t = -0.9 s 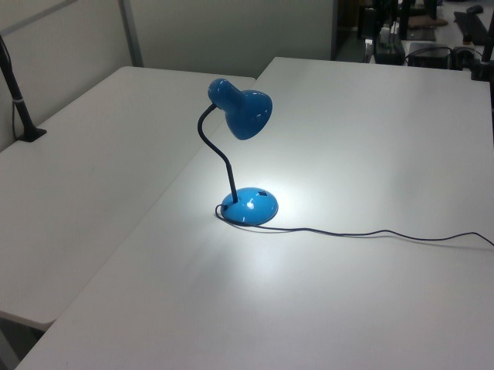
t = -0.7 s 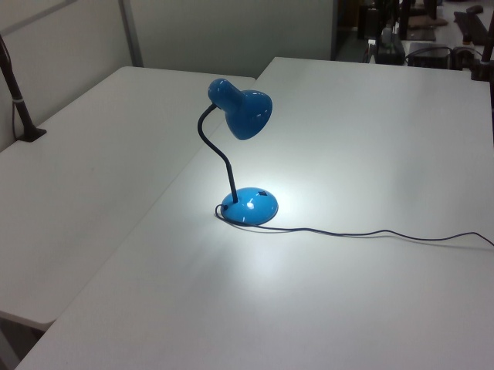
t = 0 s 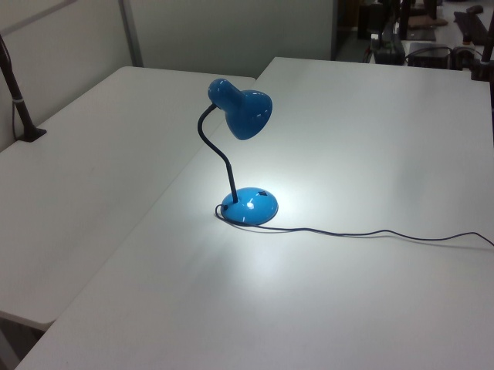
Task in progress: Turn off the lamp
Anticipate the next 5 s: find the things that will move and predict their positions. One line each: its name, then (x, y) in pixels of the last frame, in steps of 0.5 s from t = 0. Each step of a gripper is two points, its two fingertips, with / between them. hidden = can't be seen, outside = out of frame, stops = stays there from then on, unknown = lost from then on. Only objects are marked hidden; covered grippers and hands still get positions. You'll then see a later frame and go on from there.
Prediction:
gripper: (388, 40)/(376, 49) (385, 38)/(376, 47) (375, 54)/(375, 56) (343, 98)/(343, 98) (309, 142)/(309, 142) (287, 165)/(287, 166) (270, 173)/(270, 173) (268, 186)/(268, 186) (263, 191)/(263, 191) stops

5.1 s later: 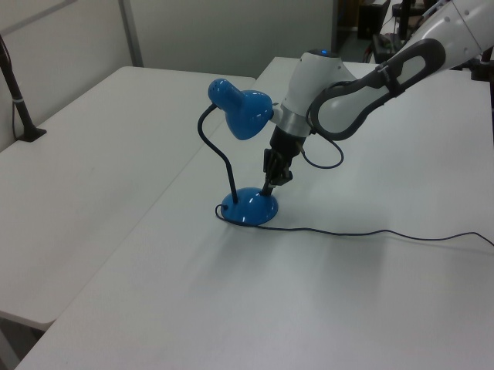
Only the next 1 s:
gripper: (266, 194)/(266, 194) (280, 188)/(280, 188) (347, 95)/(348, 97)

